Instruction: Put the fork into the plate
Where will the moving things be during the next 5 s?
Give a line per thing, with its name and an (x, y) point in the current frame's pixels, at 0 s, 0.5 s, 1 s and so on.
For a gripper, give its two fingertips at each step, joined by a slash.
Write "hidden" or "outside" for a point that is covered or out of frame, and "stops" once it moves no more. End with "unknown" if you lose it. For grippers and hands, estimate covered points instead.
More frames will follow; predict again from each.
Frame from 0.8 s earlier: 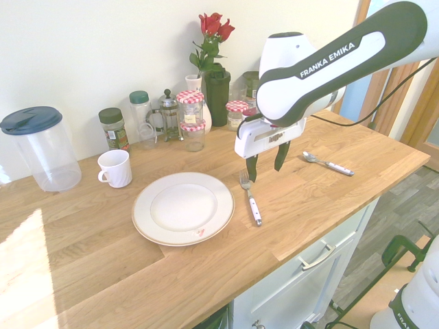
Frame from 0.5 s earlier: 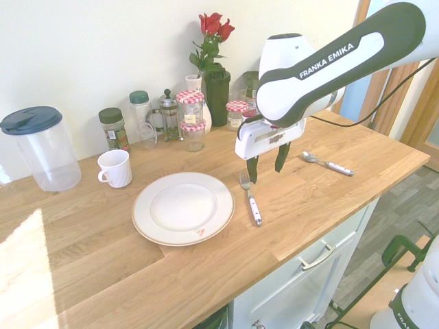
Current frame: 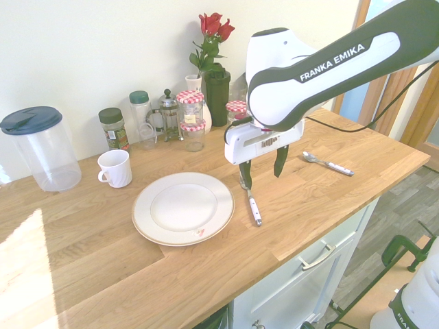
fork with white handle: (250, 198) (250, 198) (250, 198) (250, 198) (252, 198) (257, 197) (265, 193) (264, 188) (241, 175) (202, 182) (181, 193)
gripper: (276, 172)/(251, 184) (288, 192)/(259, 203) (287, 198)/(256, 204) (280, 206)/(249, 210) (279, 207)/(249, 211) (275, 205)/(257, 207) (272, 202)/(266, 203) (270, 199)/(266, 199) (258, 181)/(254, 181) (203, 187)/(199, 187) (175, 200)/(171, 201)

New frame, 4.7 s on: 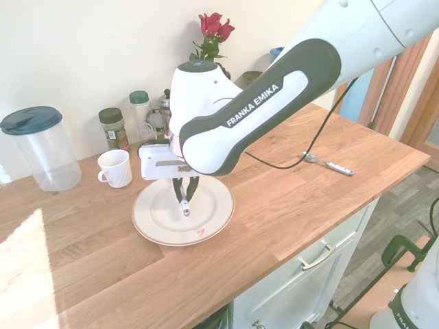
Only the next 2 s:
fork with white handle: (182, 188) (180, 196) (179, 203) (181, 207) (182, 210)
gripper: (186, 197)/(182, 198) (176, 204)/(172, 204) (186, 213)/(183, 214) (189, 218)/(185, 219) (194, 218)/(186, 219)

